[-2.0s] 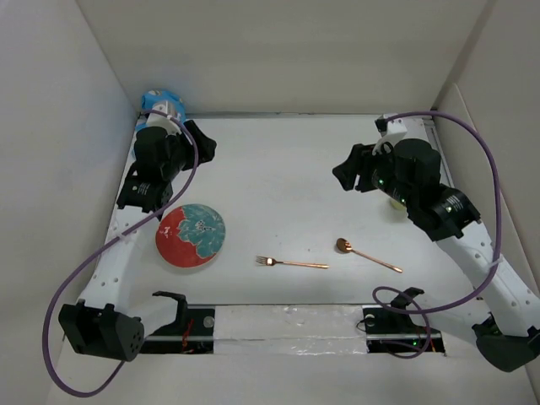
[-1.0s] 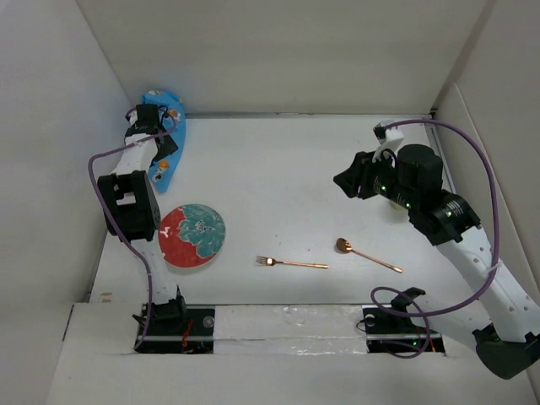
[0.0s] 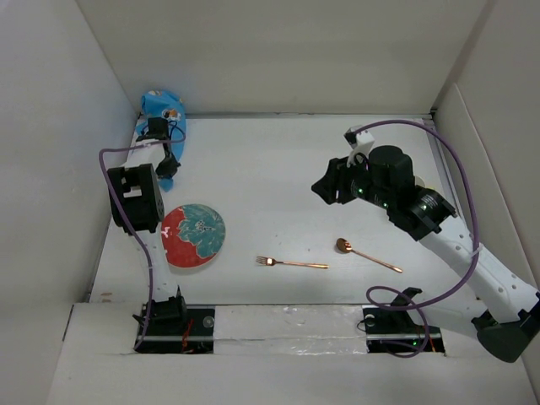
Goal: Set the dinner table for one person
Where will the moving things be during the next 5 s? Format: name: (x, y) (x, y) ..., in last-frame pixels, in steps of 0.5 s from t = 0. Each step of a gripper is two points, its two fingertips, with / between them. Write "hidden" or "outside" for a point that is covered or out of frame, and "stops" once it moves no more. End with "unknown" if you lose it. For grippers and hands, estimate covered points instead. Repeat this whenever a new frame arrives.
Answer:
blue patterned placemat: (163, 138) (227, 124) (275, 139) (273, 160) (263, 169) (259, 170) (259, 170) (259, 170) (259, 170) (254, 166) (264, 143)
robot's left gripper: (169, 177)/(171, 176) (233, 91)/(236, 90) (225, 69)/(227, 69) (236, 105)/(237, 104) (214, 116)/(219, 112) (186, 139)/(192, 136) (184, 176)/(202, 168) (191, 172)/(210, 164) (195, 166)/(198, 165) (191, 141)/(193, 140) (174, 82)/(176, 81)
robot's right gripper: (311, 186)/(322, 181) (313, 175)/(315, 174) (314, 163)/(333, 159) (325, 201)/(327, 200) (303, 217)/(316, 216) (297, 207)/(308, 206) (296, 208)/(309, 207) (294, 207)/(305, 206) (297, 206)/(297, 206) (303, 190)/(303, 190) (340, 122)/(340, 122)

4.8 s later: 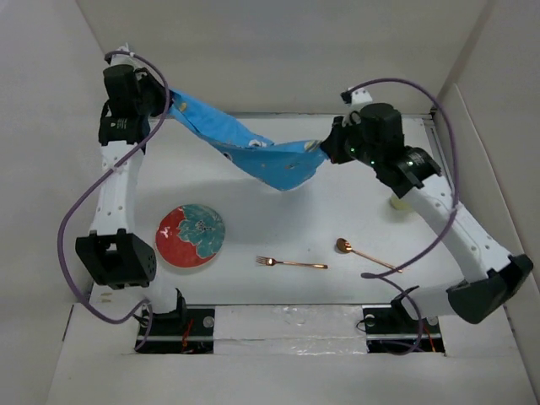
blue patterned placemat: (251, 148) (291, 135) (286, 145) (281, 156) (279, 159) (279, 159) (279, 159) (284, 161) (287, 168) (291, 177) (291, 177)
robot's left gripper: (171, 93)/(173, 92) (199, 75)/(199, 74) (194, 76)/(195, 74) (186, 169)/(193, 158) (179, 180)/(196, 172) (184, 185)/(200, 178) (196, 180)/(198, 179) (198, 189)/(200, 188) (203, 207)/(205, 206) (198, 206)/(206, 202) (196, 171)/(198, 170)
robot's right gripper: (322, 145)/(322, 145) (347, 85)/(347, 85) (362, 78)/(362, 78) (342, 184)/(349, 185) (354, 185)/(354, 185) (349, 205)/(361, 208) (351, 202)/(352, 203) (367, 194)/(367, 194) (375, 196)/(375, 196) (376, 205)/(380, 206) (318, 192)/(318, 192)

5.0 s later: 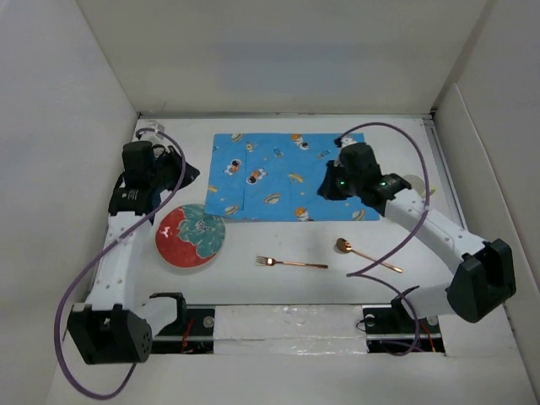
red and teal plate: (191, 235) (183, 238) (176, 241) (173, 259) (256, 167) (280, 160) (285, 172) (288, 178) stops
pale green mug: (410, 192) (410, 192) (410, 192) (410, 192) (410, 192) (410, 192) (410, 192) (410, 192) (410, 192) (408, 194) (379, 142)
robot's left gripper: (196, 171)/(198, 170) (208, 178)/(214, 176) (225, 174)/(232, 173) (204, 139)/(215, 138) (209, 149)/(224, 146) (217, 165)/(230, 163) (219, 170)/(233, 168) (223, 170)/(235, 168) (238, 184)/(243, 184) (240, 193)/(249, 194) (240, 194)/(249, 194)
robot's right gripper: (317, 192)/(317, 192) (229, 235)/(242, 234) (207, 241)/(209, 242) (199, 248)/(199, 248) (274, 158)/(274, 158) (308, 160)/(308, 160) (310, 179)/(310, 179) (312, 176)/(321, 183) (432, 156)/(435, 159) (420, 197)/(425, 201) (404, 162)/(404, 162)

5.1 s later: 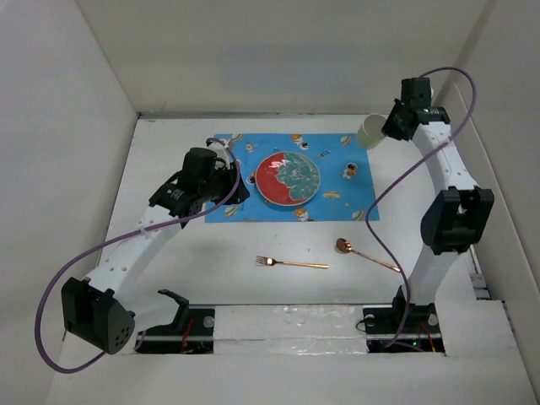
pale green mug: (373, 132) (358, 140) stops
copper fork: (291, 263) (291, 263) (291, 263) (291, 263) (291, 263) (279, 272) (243, 194) (241, 184) stops
robot's left gripper: (239, 193)/(248, 193) (235, 192)/(245, 192) (236, 188)/(247, 188) (239, 153)/(244, 153) (225, 141)/(236, 140) (214, 140)/(226, 139) (211, 143)/(224, 142) (218, 152)/(229, 152) (223, 157)/(234, 157) (233, 165)/(235, 165) (236, 175)/(240, 175)
robot's right gripper: (388, 134)/(388, 134) (369, 140)/(369, 140) (361, 133)/(371, 136) (298, 219)/(304, 217) (284, 270)/(297, 259) (275, 266)/(275, 266) (236, 183)/(236, 183) (244, 177)/(244, 177) (236, 177)/(245, 178) (321, 178)/(321, 178) (350, 247)/(369, 247)

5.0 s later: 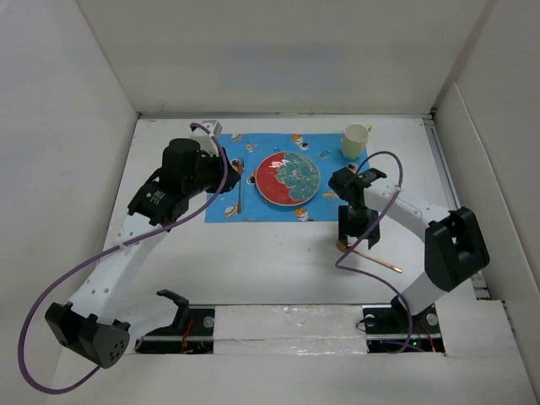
copper spoon: (368, 256) (368, 256) (344, 269) (325, 264) (315, 259) (313, 258) (302, 262) (301, 261) (325, 234) (333, 193) (334, 182)
robot's left gripper: (236, 175)/(240, 175) (230, 174)/(235, 175) (226, 169)/(231, 169) (229, 172)/(233, 172) (228, 173)/(232, 173) (226, 172)/(231, 172) (222, 171)/(227, 171) (222, 171)/(227, 171) (223, 170)/(228, 170) stops
robot's right gripper: (350, 247)/(369, 247) (354, 253)/(371, 252) (343, 264)/(343, 264) (315, 251)/(319, 251) (302, 242)/(306, 242) (302, 245)/(307, 245) (299, 250)/(300, 250) (299, 254)/(299, 254) (327, 228)/(327, 228) (336, 182)/(336, 182) (336, 170)/(336, 170)

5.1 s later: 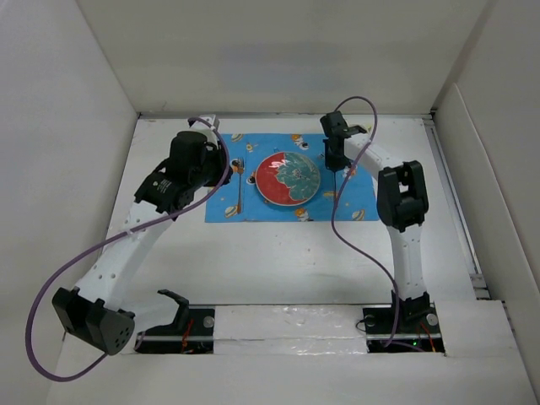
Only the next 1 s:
robot's left gripper: (226, 169)/(232, 169) (221, 163)/(242, 163) (195, 116)/(227, 109)
robot's right gripper: (336, 170)/(336, 170) (323, 161)/(343, 163) (402, 124)/(430, 137)

